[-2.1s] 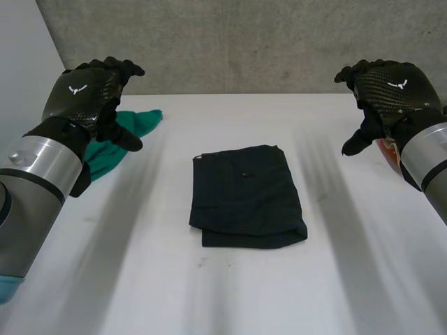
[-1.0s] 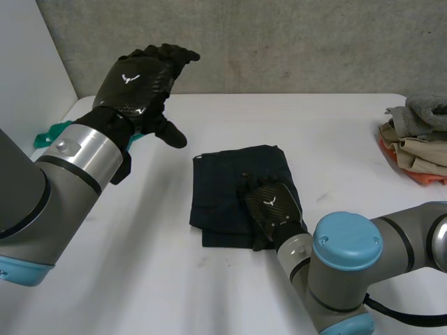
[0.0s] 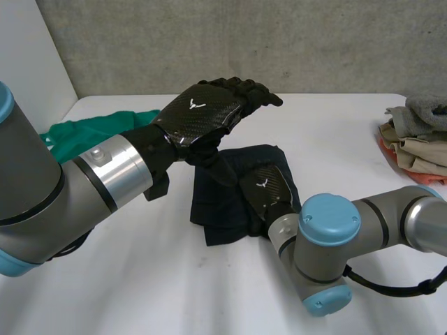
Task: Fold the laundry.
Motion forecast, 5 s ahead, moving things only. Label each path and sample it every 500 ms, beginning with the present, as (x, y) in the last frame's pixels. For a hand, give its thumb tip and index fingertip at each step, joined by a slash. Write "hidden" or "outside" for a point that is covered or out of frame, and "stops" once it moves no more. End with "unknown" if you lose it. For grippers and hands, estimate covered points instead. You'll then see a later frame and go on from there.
dark folded shorts: (244, 194) (248, 187) (265, 169) (274, 165) (301, 123) (362, 87) (434, 85) (439, 107) (438, 115) (437, 120) (437, 120)
left robot hand: (233, 182)/(281, 103) (231, 180)/(278, 98) (226, 177)/(269, 90) (220, 185)/(266, 105) (216, 181)/(260, 101) (213, 179)/(257, 99) (213, 181)/(258, 100) (214, 182)/(259, 99) (212, 165)/(255, 77) (167, 161)/(201, 81) (62, 185)/(78, 135)
right robot hand: (254, 230)/(240, 180) (261, 212)/(246, 164) (297, 169)/(277, 121) (308, 169)/(290, 122) (326, 120)/(311, 78) (337, 91)/(324, 52) outside outside outside outside (313, 227)/(281, 167)

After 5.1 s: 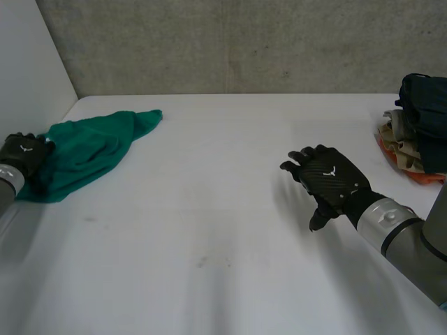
green towel: (87, 151) (137, 137) (209, 166) (231, 191) (226, 189) (227, 184) (232, 177) (211, 147) (227, 135) (251, 156) (257, 184)
left robot hand: (40, 190)/(53, 145) (145, 148)/(157, 126) (247, 156)/(267, 105) (235, 184)/(257, 125) (178, 200)/(193, 164) (153, 176)/(166, 149) (148, 126)/(164, 96) (137, 76)/(151, 48) (143, 111)/(156, 87) (148, 159)/(163, 135) (144, 176)/(160, 150)
right robot hand: (313, 227)/(281, 167) (329, 217)/(305, 156) (348, 204)/(332, 142) (333, 205)/(319, 155) (300, 212)/(284, 183) (289, 207)/(268, 178) (295, 194)/(265, 151) (293, 134)/(275, 96) (306, 140)/(294, 108) (328, 194)/(314, 159) (348, 238)/(334, 198)

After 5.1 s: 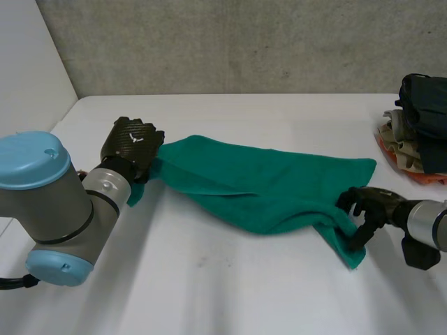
green towel: (258, 190) (251, 161) (239, 108) (231, 131) (223, 154) (178, 147) (159, 136) (159, 129) (174, 114) (197, 94) (221, 74)
left robot hand: (143, 180)/(159, 154) (112, 155)/(126, 133) (114, 72)/(124, 49) (111, 118)/(121, 95) (108, 165)/(118, 141) (117, 78)/(133, 47) (78, 53)/(94, 24) (81, 42)/(97, 14) (84, 34)/(99, 8) (87, 28)/(100, 5) (90, 22)/(101, 1)
right robot hand: (352, 246)/(338, 206) (391, 154)/(374, 129) (379, 54)/(367, 29) (359, 133)/(344, 92) (338, 212)/(321, 156) (247, 200)/(242, 142) (316, 161)/(314, 143) (258, 204)/(263, 159) (269, 178)/(274, 132) (327, 105)/(326, 77) (385, 33)/(377, 22)

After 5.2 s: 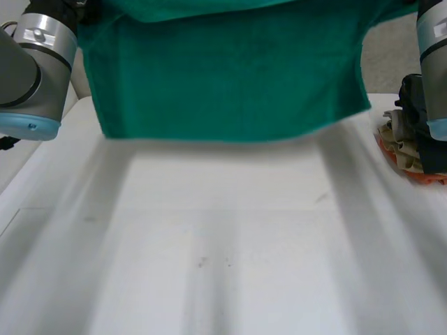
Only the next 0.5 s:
green towel: (230, 66) (228, 151)
left robot hand: (91, 20)/(102, 0) (107, 159)/(121, 137)
right robot hand: (409, 3)/(398, 0) (370, 159)/(352, 137)

